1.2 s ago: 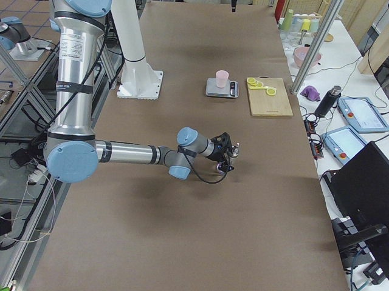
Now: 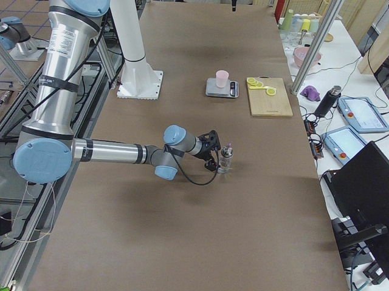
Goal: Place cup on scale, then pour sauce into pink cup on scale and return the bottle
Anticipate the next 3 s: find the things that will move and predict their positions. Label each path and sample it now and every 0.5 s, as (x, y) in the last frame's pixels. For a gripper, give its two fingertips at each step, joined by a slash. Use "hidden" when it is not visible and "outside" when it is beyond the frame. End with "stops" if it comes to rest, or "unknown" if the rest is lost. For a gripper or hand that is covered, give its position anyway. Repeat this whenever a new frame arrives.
robot's left gripper: (234, 8)/(233, 14) (234, 8)/(233, 15) (237, 5)/(236, 12) outside/(238, 3) outside outside/(229, 0) outside/(227, 1)
robot's right gripper: (216, 151)/(220, 167) (209, 157)/(212, 175) (214, 171)/(217, 190) (229, 175)/(231, 196) (237, 173)/(238, 194) (236, 175)/(241, 196) (233, 175)/(238, 197)

